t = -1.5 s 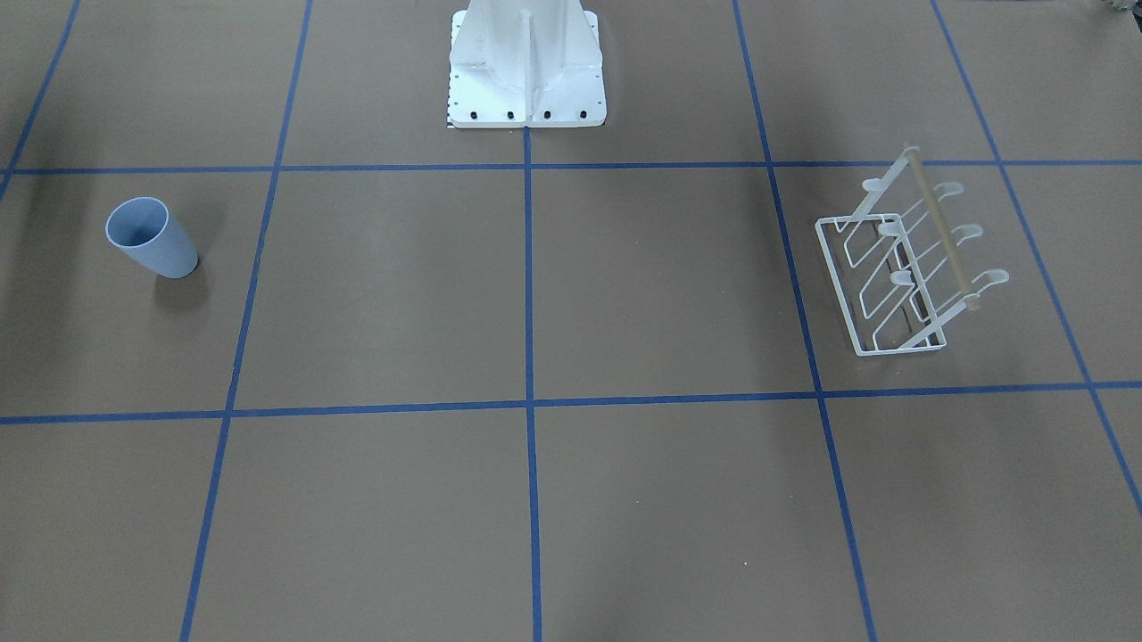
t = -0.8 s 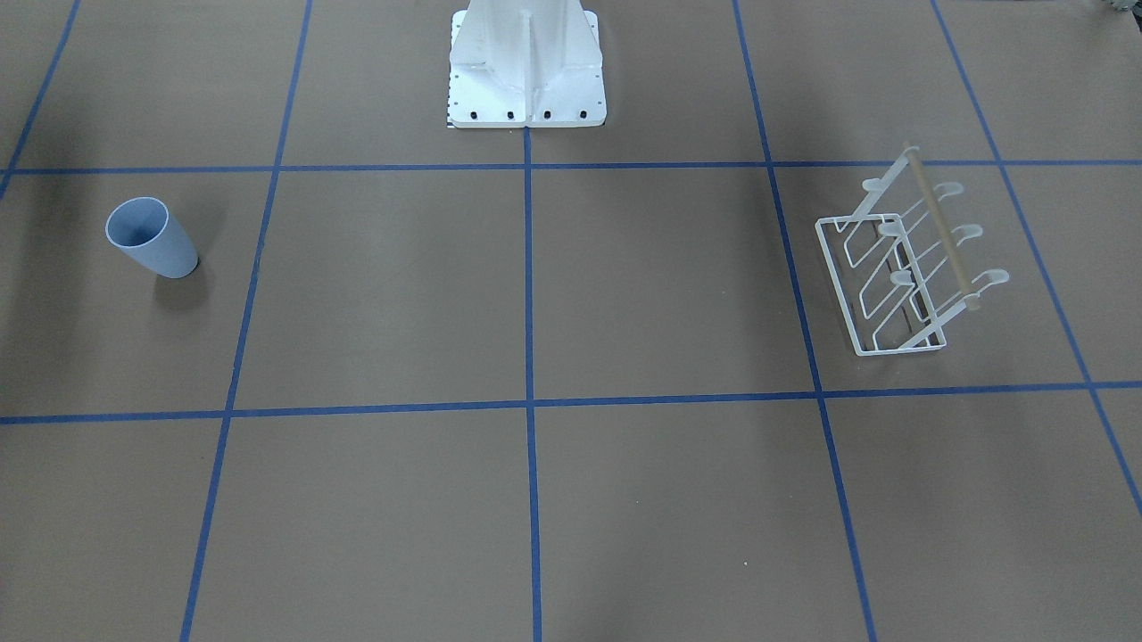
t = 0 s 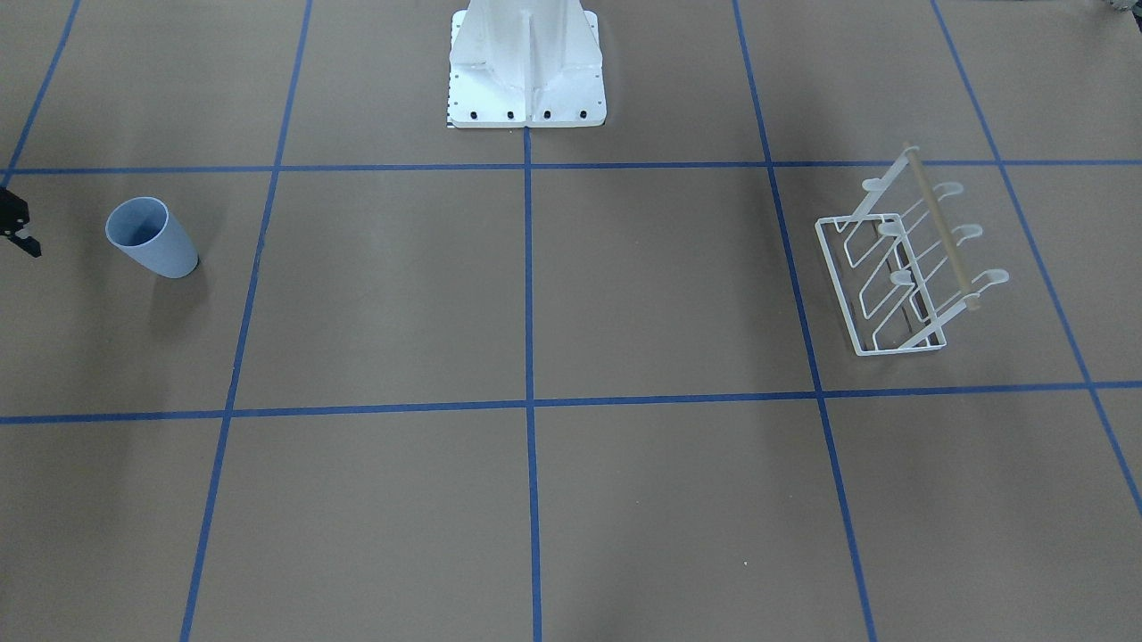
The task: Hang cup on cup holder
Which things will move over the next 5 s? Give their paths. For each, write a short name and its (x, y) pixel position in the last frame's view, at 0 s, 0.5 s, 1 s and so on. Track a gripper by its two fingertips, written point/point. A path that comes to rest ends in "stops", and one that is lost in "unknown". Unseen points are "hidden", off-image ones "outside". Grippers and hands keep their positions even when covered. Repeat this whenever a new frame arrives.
light blue cup: (153, 237) (153, 237) (153, 237) (153, 234) (162, 251) (171, 268) (250, 240) (351, 196) (440, 146) (490, 78) (530, 27)
robot's left gripper: outside outside outside outside outside outside outside outside/(1104, 197) (972, 206)/(920, 152) (792, 111)/(762, 41) (706, 54)/outside
robot's right gripper: (65, 248)/outside (117, 233)/(48, 262) (134, 224)/(76, 250) (121, 236)/(115, 239) (115, 239)/(112, 241) (130, 271)/(126, 273) (216, 280)/(213, 282) (321, 231)/(318, 233) (397, 156)/(395, 160) (463, 90)/(462, 94) (501, 53)/(501, 58)

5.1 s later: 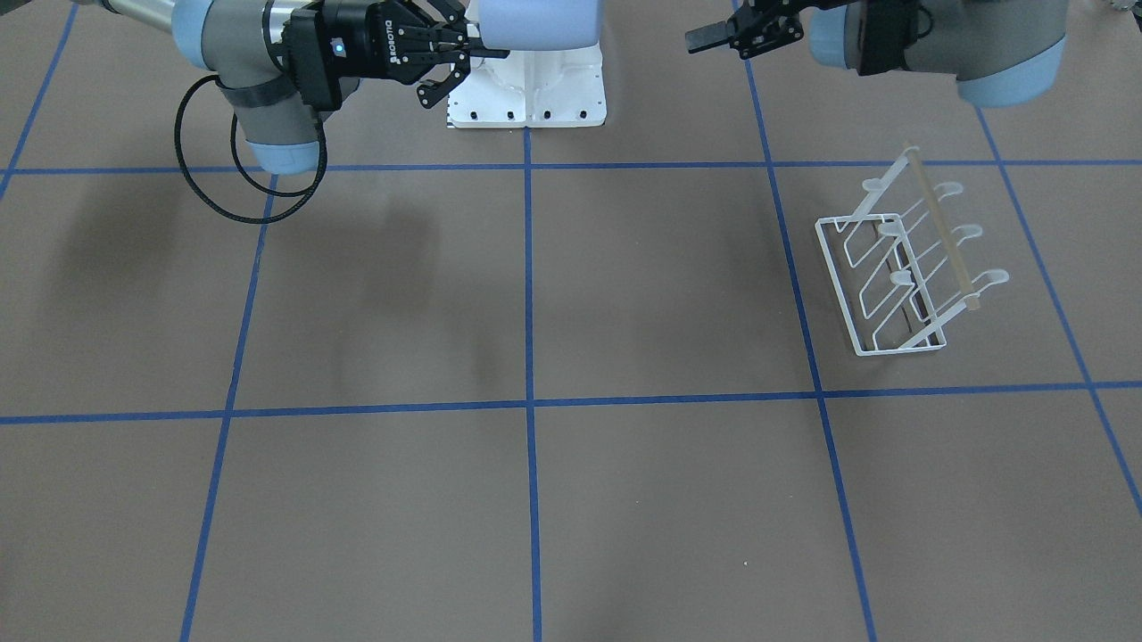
light blue cup: (539, 16) (552, 11) (566, 5) (579, 0) (586, 0) (590, 0) (602, 0) (618, 1) (633, 2) (723, 40) (812, 79)
robot's left gripper: (688, 46)/outside (656, 29)/outside (648, 19)/outside (641, 13)/outside (637, 12)/outside (632, 8)/outside (632, 4)/outside (636, 2)/outside (677, 20)/outside (781, 58)/(764, 5) (873, 88)/(850, 40)
robot's right gripper: (509, 46)/(509, 51) (538, 22)/(538, 26) (544, 17)/(545, 22) (551, 17)/(551, 21) (557, 13)/(558, 18) (562, 12)/(562, 16) (564, 4)/(564, 11) outside/(542, 41) (438, 30)/(436, 114) (356, 167)/(328, 226) (199, 274)/(149, 305)

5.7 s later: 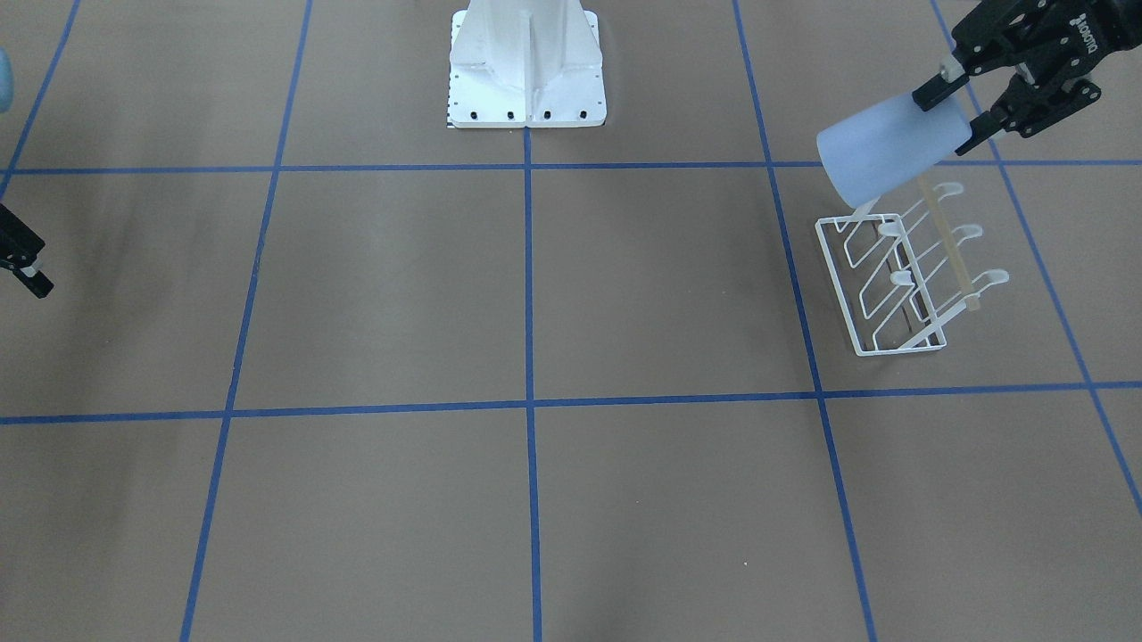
light blue cup: (890, 146) (942, 202) (980, 226) (981, 196) (949, 200) (935, 230) (921, 260) (908, 278) (900, 293) (894, 308) (890, 317)
robot's left gripper: (953, 148)/(922, 108) (1011, 211)/(964, 177) (1053, 217)/(990, 195) (1047, 183)/(984, 171) (997, 194)/(939, 183) (1004, 233)/(944, 227) (978, 259)/(920, 254) (958, 268)/(902, 263) (948, 282)/(893, 278) (941, 314)/(890, 309) (942, 316)/(877, 309)
robot's right gripper: (50, 296)/outside (25, 287)/outside outside outside outside stops

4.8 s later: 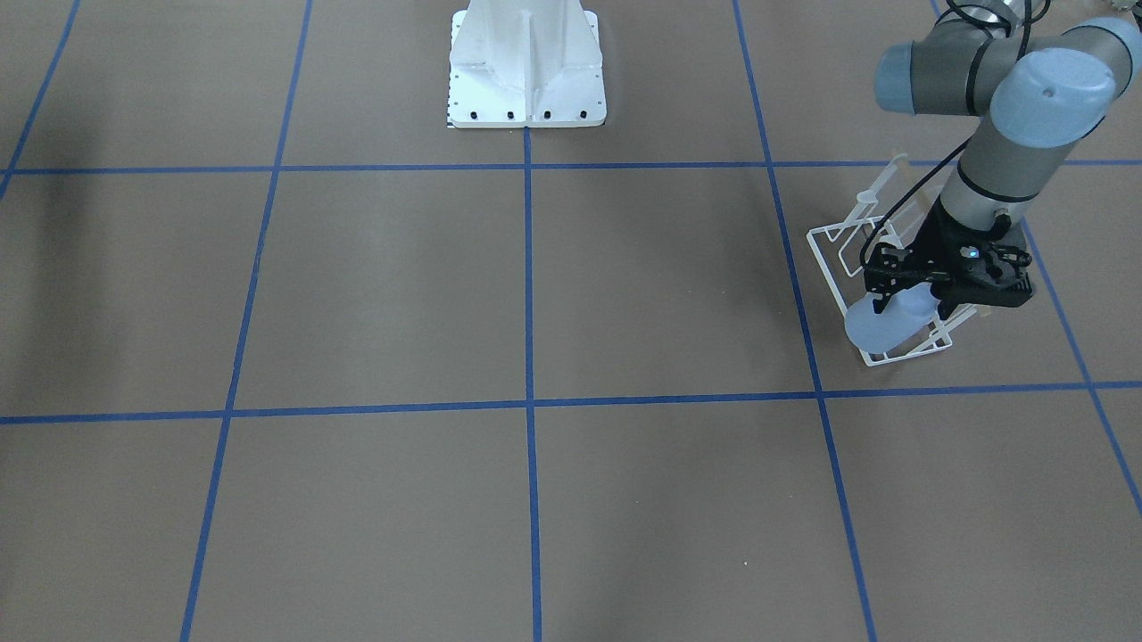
robot's left gripper: (939, 318)/(884, 313) (945, 298)/(871, 289) (1050, 271)/(964, 258) outside/(1140, 246) outside outside outside outside stops

